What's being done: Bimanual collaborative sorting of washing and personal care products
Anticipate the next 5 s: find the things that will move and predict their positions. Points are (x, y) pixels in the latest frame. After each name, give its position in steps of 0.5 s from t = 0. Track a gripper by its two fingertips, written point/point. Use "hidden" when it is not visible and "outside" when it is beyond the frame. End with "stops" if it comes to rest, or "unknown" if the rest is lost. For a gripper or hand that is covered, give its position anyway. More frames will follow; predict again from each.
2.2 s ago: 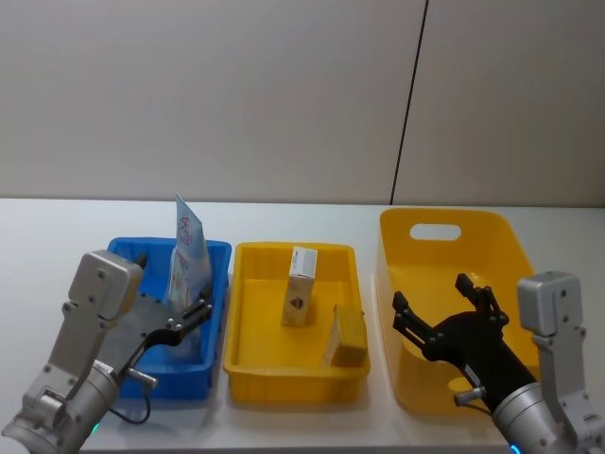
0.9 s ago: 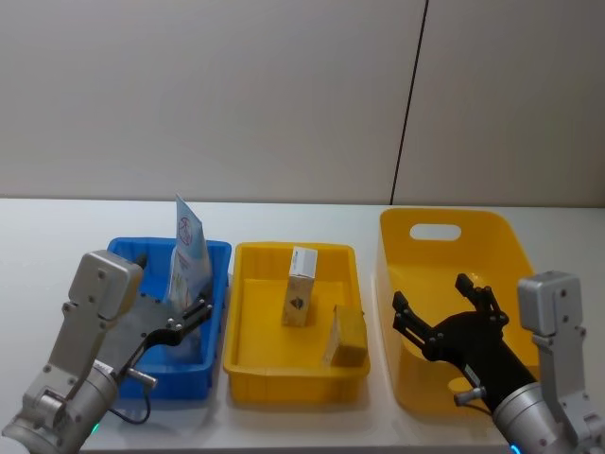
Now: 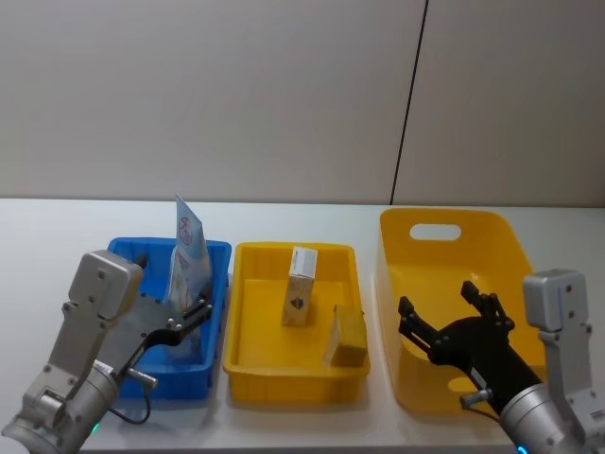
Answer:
robot's right gripper: (402, 302)/(463, 286) (396, 317)/(456, 307) (355, 320)/(414, 312) (328, 329)/(386, 320) (312, 330)/(368, 319) (307, 329)/(363, 317) (315, 322)/(371, 310) (325, 312)/(383, 302) (313, 311)/(371, 307) (313, 318)/(372, 312) (317, 337)/(376, 328)

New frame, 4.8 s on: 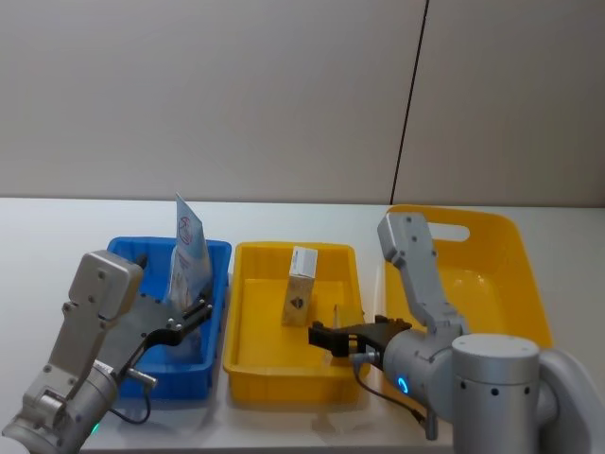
yellow and white carton: (346, 338) (346, 338) (346, 338) (346, 338) (346, 338) (346, 338) (346, 338) (344, 337) (343, 335) (353, 318) (395, 279)
yellow basket with handle slots: (463, 307) (464, 306) (468, 305) (470, 303) (471, 299) (456, 286) (454, 285) (457, 294) (461, 305) (464, 313) (464, 315)
robot's right gripper: (316, 328)/(375, 320) (321, 343)/(381, 333) (329, 340)/(389, 330) (332, 338)/(391, 327) (331, 336)/(389, 324) (326, 339)/(383, 327) (332, 336)/(373, 328) (343, 333)/(361, 330) (344, 331)/(361, 328) (359, 307)/(377, 303) (404, 265)/(424, 262)

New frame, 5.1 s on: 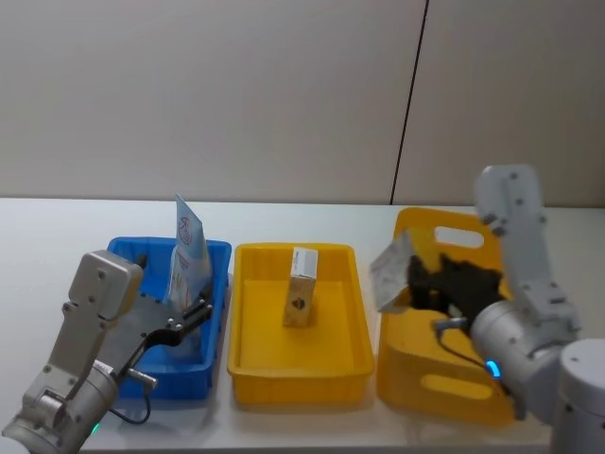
yellow and white carton: (405, 270) (468, 285) (494, 302) (498, 320) (483, 368) (480, 373) stops
robot's left gripper: (146, 258)/(207, 288) (146, 257)/(207, 288) (147, 257)/(207, 288) (146, 258)/(207, 288) (146, 256)/(206, 287) (147, 267)/(206, 296) (145, 278)/(204, 301) (153, 280)/(210, 301) (167, 284)/(201, 296) (177, 288)/(192, 294) (183, 287)/(196, 292)
robot's right gripper: (420, 259)/(439, 256) (490, 274)/(510, 272) (505, 291)/(524, 289) (498, 293)/(537, 289) (487, 295)/(551, 289) stops

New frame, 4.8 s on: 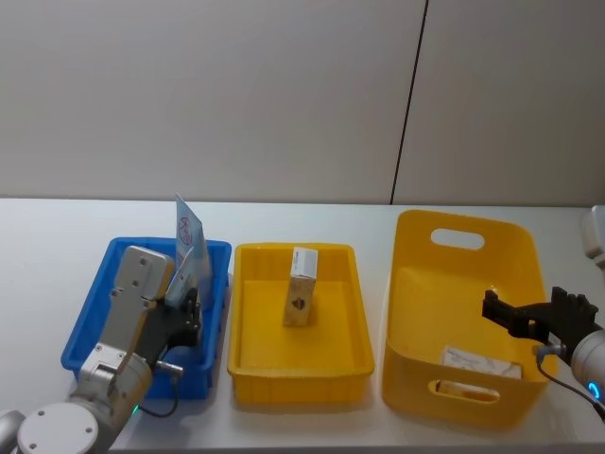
light blue refill pouch: (184, 309) (196, 302) (200, 291) (193, 255) (206, 209) (240, 200) (279, 207) (300, 210) (308, 215) (317, 224) (325, 231)
robot's left gripper: (178, 289)/(191, 294) (196, 276)/(208, 282) (198, 265)/(210, 272) (188, 225)/(202, 232) (198, 182)/(214, 189) (232, 175)/(246, 182) (274, 182)/(287, 189) (294, 184)/(307, 192) (302, 189)/(315, 197) (311, 203)/(323, 211) (321, 205)/(334, 214)
robot's right gripper: (488, 295)/(552, 290) (488, 295)/(552, 290) (488, 295)/(552, 290) (488, 295)/(552, 290) (470, 289)/(533, 280) (422, 271)/(481, 251) (358, 267)/(411, 231) (310, 289)/(355, 240) (313, 278)/(359, 230) (308, 266)/(356, 219) (297, 268)/(343, 224)

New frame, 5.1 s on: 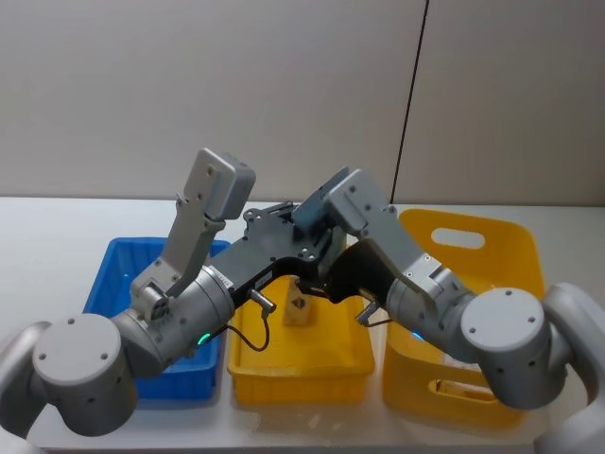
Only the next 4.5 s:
light blue refill pouch: (326, 232) (331, 234) (335, 235) (339, 236) (343, 236) (386, 239) (439, 242) (492, 244) (491, 248) (479, 249)
robot's left gripper: (323, 205)/(335, 213) (326, 204)/(339, 213) (328, 204)/(340, 213) (325, 199)/(350, 217) (313, 191)/(362, 226) stops
robot's right gripper: (295, 268)/(340, 224) (298, 262)/(326, 234) (296, 262)/(325, 235) (296, 262)/(324, 235) (305, 263)/(333, 236) (368, 268)/(399, 245) (438, 264)/(472, 250) (468, 275)/(501, 266) (458, 287)/(487, 279) (448, 293)/(475, 286)

